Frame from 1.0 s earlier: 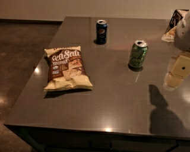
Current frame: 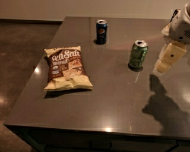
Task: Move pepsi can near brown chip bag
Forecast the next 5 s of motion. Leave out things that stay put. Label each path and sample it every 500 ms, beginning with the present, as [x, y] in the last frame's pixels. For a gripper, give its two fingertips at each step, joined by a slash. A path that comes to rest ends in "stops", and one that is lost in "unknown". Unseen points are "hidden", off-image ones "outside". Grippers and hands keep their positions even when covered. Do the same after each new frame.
robot gripper: [157, 73]/[163, 32] [145, 61]/[157, 26] [132, 51]/[149, 20] [120, 44]/[136, 18] [111, 41]/[127, 19] [104, 39]/[119, 19] [98, 38]/[114, 20] [93, 37]/[108, 21] [91, 35]/[103, 23] [93, 32]/[99, 25] [95, 32]/[101, 26]

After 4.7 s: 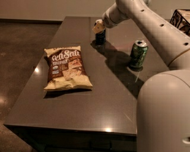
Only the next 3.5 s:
blue pepsi can: [100, 32] [103, 33] [105, 37] [106, 42] [105, 47] [103, 51] [102, 52] [102, 53]
robot gripper: [94, 31]/[99, 25] [96, 32]/[102, 26] [99, 37]/[105, 30] [100, 43]/[106, 35] [99, 48]/[104, 40] [97, 51]/[103, 43] [96, 56]/[104, 42] [95, 60]/[106, 40]

